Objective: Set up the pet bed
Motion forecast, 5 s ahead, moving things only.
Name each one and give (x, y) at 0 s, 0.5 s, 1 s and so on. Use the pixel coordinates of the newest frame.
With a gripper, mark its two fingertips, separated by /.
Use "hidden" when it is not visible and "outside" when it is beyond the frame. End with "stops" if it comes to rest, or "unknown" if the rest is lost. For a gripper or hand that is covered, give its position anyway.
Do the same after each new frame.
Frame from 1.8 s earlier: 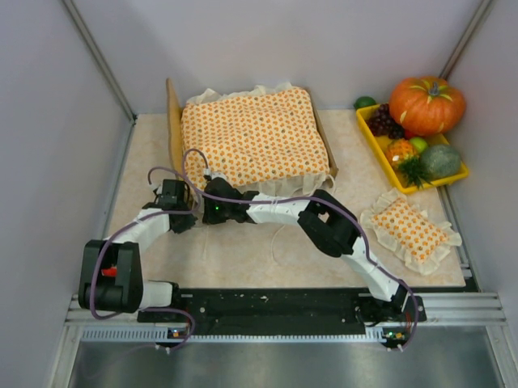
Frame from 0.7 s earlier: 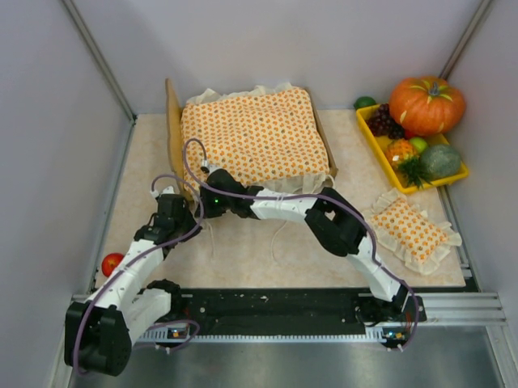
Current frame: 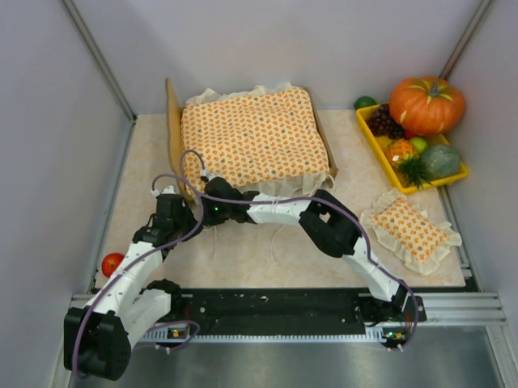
robot's left gripper: (202, 227)/(202, 227) (202, 226)/(202, 226) (204, 221)/(204, 221) (195, 224)/(202, 220) (196, 225)/(204, 219) (197, 215)/(203, 211) (198, 214)/(205, 209) (201, 214)/(202, 213) (200, 215)/(200, 215) (199, 221)/(199, 221) (200, 222)/(200, 222)
robot's right gripper: (201, 224)/(201, 224) (203, 226)/(203, 226) (208, 225)/(208, 225) (209, 218)/(209, 218) (215, 219)/(215, 219) (213, 221)/(213, 221) (213, 222)/(213, 222) (213, 222)/(213, 222) (207, 210)/(207, 210) (208, 214)/(208, 214) (204, 219)/(204, 219)

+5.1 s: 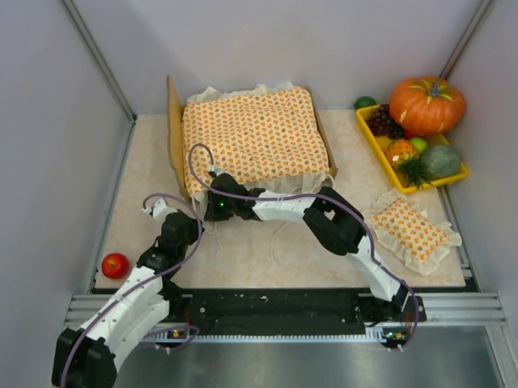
robot's left gripper: (200, 222)/(200, 222) (204, 223)/(204, 223) (204, 223)/(206, 221) (199, 232)/(208, 225) (202, 231)/(206, 226) (199, 241)/(204, 235) (196, 244)/(203, 236) (196, 240)/(201, 233) (199, 237)/(204, 232) (204, 234)/(209, 229) (208, 230)/(208, 230)

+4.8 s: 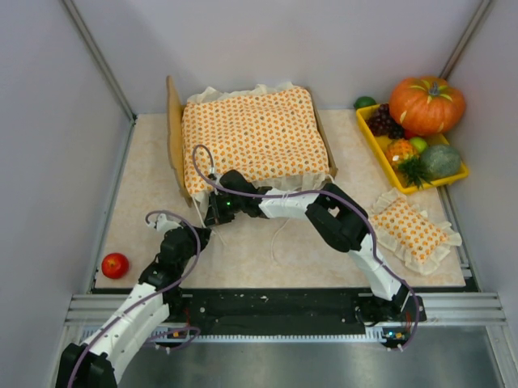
robot's left gripper: (207, 231)/(209, 230) (207, 232)/(207, 232) (205, 238)/(205, 238) (204, 239)/(204, 239) (204, 239)/(204, 239) (204, 240)/(204, 240) (197, 234)/(197, 234) (177, 225)/(177, 225) (155, 215)/(155, 215) (132, 208)/(132, 208) (116, 195)/(116, 195)
robot's right gripper: (203, 228)/(203, 228) (203, 228)/(203, 228) (204, 228)/(205, 228) (226, 237)/(231, 235) (215, 239)/(221, 236) (215, 232)/(215, 232) (230, 221)/(230, 221) (245, 216)/(245, 216) (242, 221)/(242, 221) (236, 230)/(236, 230) (236, 222)/(236, 222)

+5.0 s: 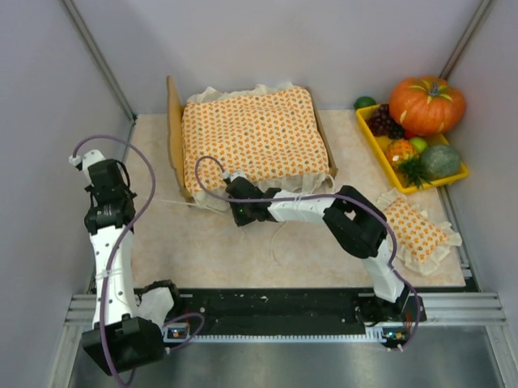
wooden pet bed frame: (251, 141) (251, 141) (251, 141) (251, 141) (251, 141) (251, 141) (249, 144) (250, 152) (251, 156) stops
orange patterned mattress with ties: (255, 142) (255, 142) (255, 142) (255, 142) (255, 142) (255, 142) (254, 145) (255, 153) stops
small ruffled orange patterned pillow: (410, 230) (410, 230) (410, 230) (410, 230) (410, 230) (410, 230) (410, 230) (410, 230) (402, 233) (395, 233) (393, 232)
robot's left gripper: (116, 195)/(116, 195) (108, 191)/(108, 191) (103, 188)/(103, 188) (137, 213)/(153, 194) (152, 194)/(170, 180) (162, 170)/(187, 162) (171, 167)/(172, 167) (172, 181)/(173, 181) (155, 184)/(180, 183) (144, 187)/(171, 183) (140, 188)/(168, 183)
robot's right gripper: (237, 220)/(237, 220) (253, 206)/(253, 206) (252, 207)/(252, 207) (251, 220)/(261, 215) (322, 174)/(344, 176) (330, 179)/(351, 183) (365, 184)/(388, 193) (398, 211)/(423, 228) (387, 224)/(408, 241) (354, 210)/(373, 226) (379, 211)/(406, 218)

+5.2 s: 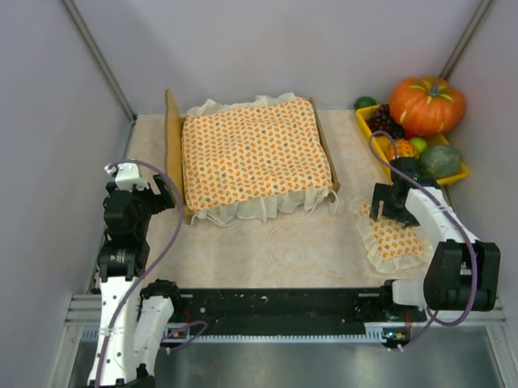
small ruffled orange patterned pillow: (393, 232) (392, 229) (384, 165) (267, 132) (226, 157) (226, 157) (225, 155) (215, 148) (209, 142) (207, 145) (205, 149)
robot's left gripper: (139, 189)/(168, 184) (139, 190)/(168, 185) (123, 198)/(154, 186) (102, 209)/(132, 189) (101, 209)/(131, 189) (104, 208)/(134, 189) stops
robot's right gripper: (377, 220)/(405, 225) (389, 224)/(389, 224) (388, 162)/(388, 162) (264, 126)/(264, 126) (219, 148)/(234, 150) (221, 154)/(239, 145) (222, 164)/(233, 157) (213, 147)/(213, 147) (209, 136)/(209, 136) (206, 152)/(207, 152) (197, 153)/(203, 153)

